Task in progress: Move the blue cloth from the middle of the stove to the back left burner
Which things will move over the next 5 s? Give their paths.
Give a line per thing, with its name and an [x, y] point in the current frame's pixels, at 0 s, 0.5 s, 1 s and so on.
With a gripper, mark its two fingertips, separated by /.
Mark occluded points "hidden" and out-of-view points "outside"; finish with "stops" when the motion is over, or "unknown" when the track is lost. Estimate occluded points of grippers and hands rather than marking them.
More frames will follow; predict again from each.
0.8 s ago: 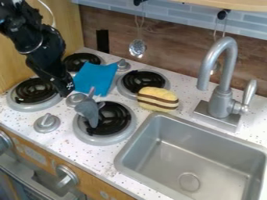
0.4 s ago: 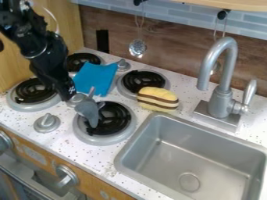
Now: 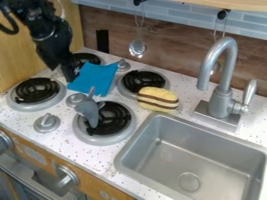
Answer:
blue cloth: [93, 79] [93, 79] [93, 79] [93, 79] [93, 79] [93, 79] [92, 81] [88, 77] [84, 73] [83, 71] [82, 70]
black robot gripper: [71, 81]/[58, 71] [77, 72]/[66, 65] [78, 76]/[73, 68] [81, 76]/[77, 67] [81, 76]/[78, 67] [78, 86]/[75, 77] [76, 90]/[73, 83] [72, 88]/[69, 83] [68, 85]/[65, 83] [66, 83]/[63, 80] [64, 81]/[61, 78]

